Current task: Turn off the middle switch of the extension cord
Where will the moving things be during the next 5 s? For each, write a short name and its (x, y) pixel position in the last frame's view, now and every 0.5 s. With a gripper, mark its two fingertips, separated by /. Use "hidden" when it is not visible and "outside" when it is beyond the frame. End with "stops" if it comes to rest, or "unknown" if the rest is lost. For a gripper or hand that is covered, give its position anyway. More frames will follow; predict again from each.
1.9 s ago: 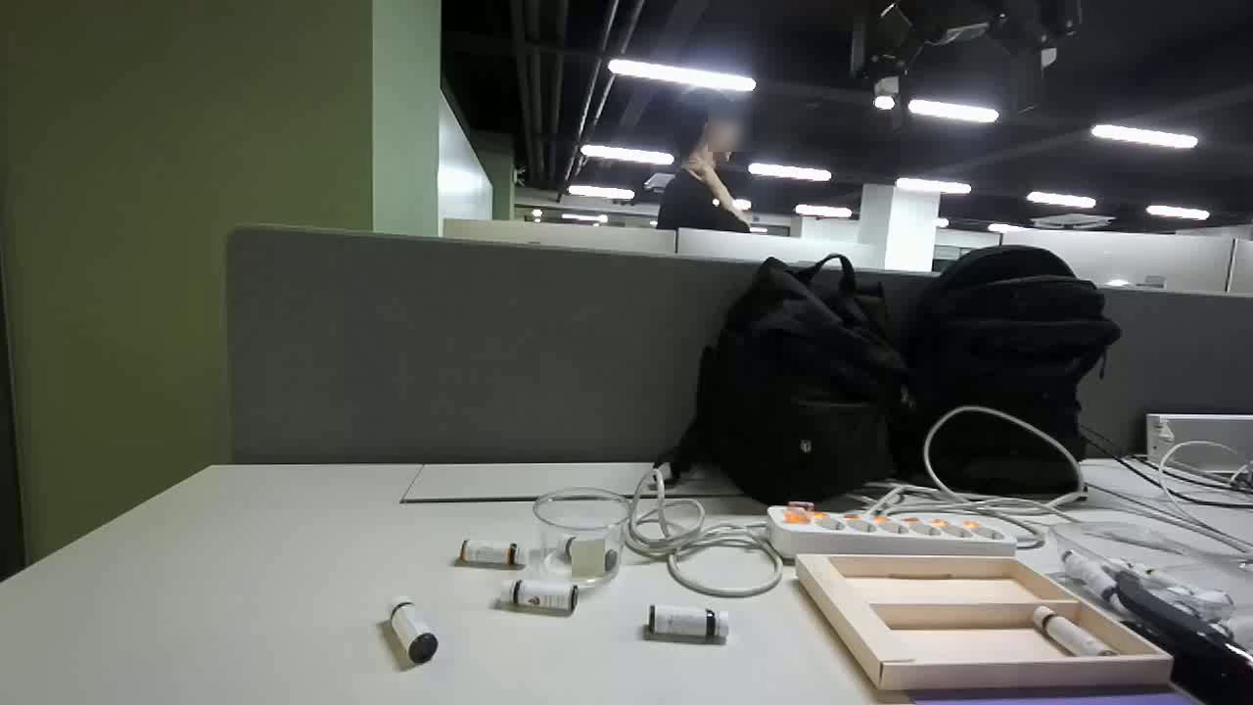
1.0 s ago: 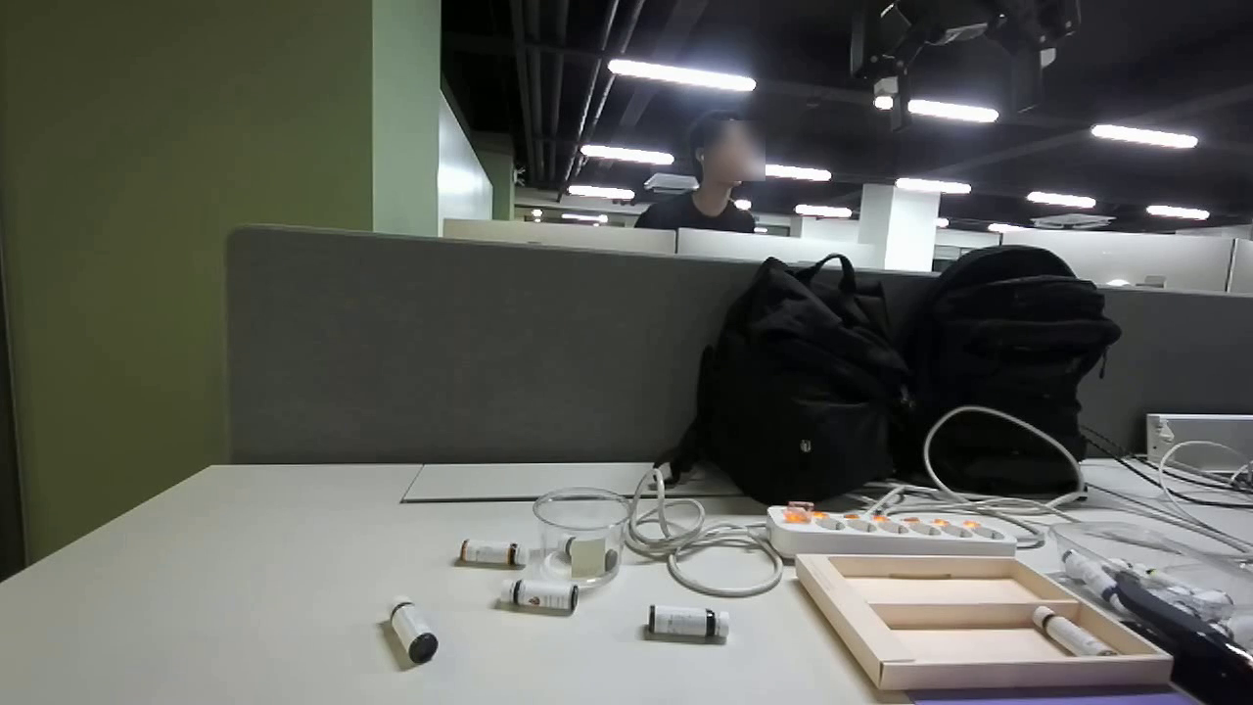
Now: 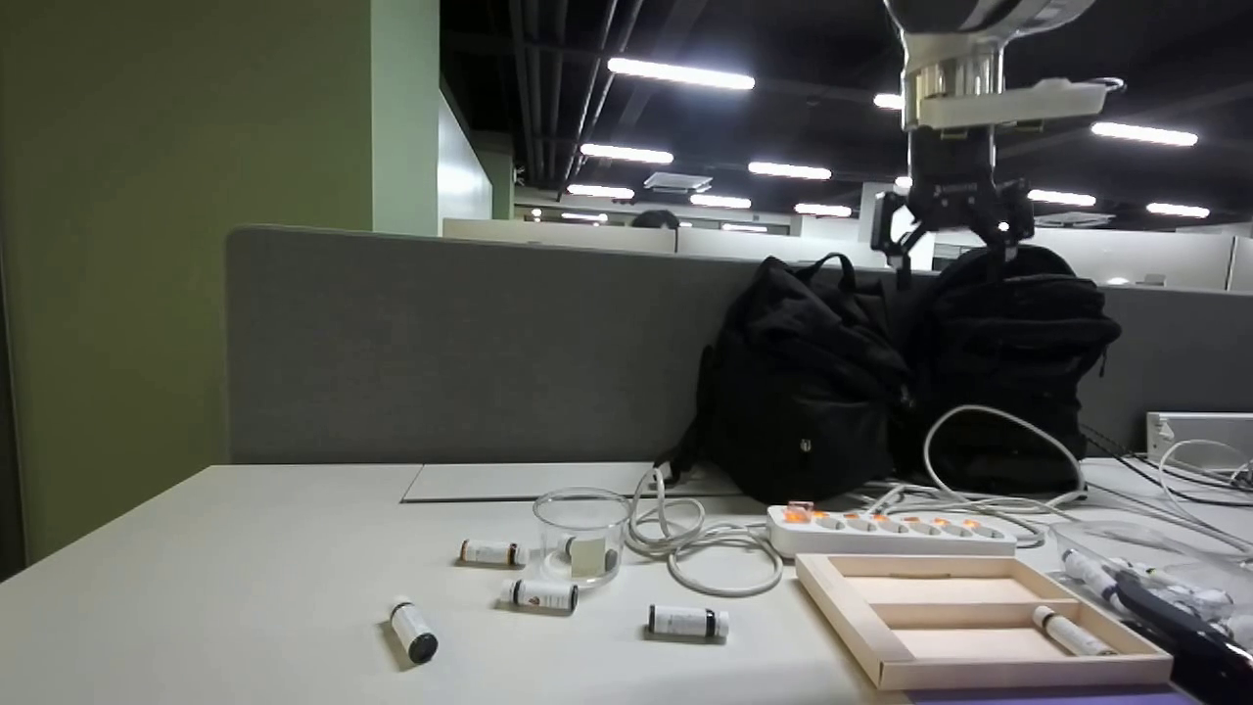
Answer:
gripper: (991, 284)/(908, 290) (1025, 314)/(941, 323) (1013, 310)/(933, 317) (981, 323)/(942, 323) (913, 376)/(911, 376) (917, 385)/(916, 385) (916, 412)/(915, 412) (918, 468)/(917, 468) (911, 497)/(910, 497) (894, 514)/(894, 514) (880, 516)/(880, 516)

